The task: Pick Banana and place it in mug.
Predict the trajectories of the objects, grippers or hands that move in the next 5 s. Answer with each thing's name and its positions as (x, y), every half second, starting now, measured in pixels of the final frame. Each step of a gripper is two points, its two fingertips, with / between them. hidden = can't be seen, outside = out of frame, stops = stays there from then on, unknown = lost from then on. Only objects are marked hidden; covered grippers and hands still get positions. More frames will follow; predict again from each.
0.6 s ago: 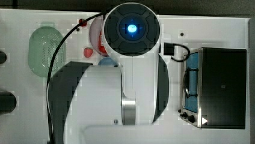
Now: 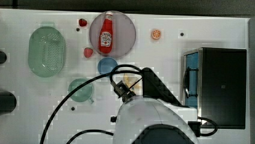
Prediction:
gripper: (146, 117)/(126, 92) (144, 95)/(129, 77) (138, 95)/(124, 83) (138, 88)/(123, 78) (139, 91)/(126, 83) (136, 88)/(129, 83) (138, 85)/(130, 81) (142, 91)/(133, 85) (139, 95)/(129, 88) (99, 99)/(90, 92) (65, 101)/(56, 94)

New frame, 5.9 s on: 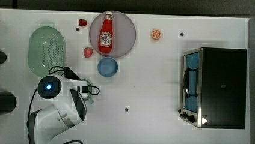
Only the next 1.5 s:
gripper: (78, 95)/(70, 88) (81, 97)/(69, 84) (82, 96)/(69, 81) (88, 91)/(72, 69)

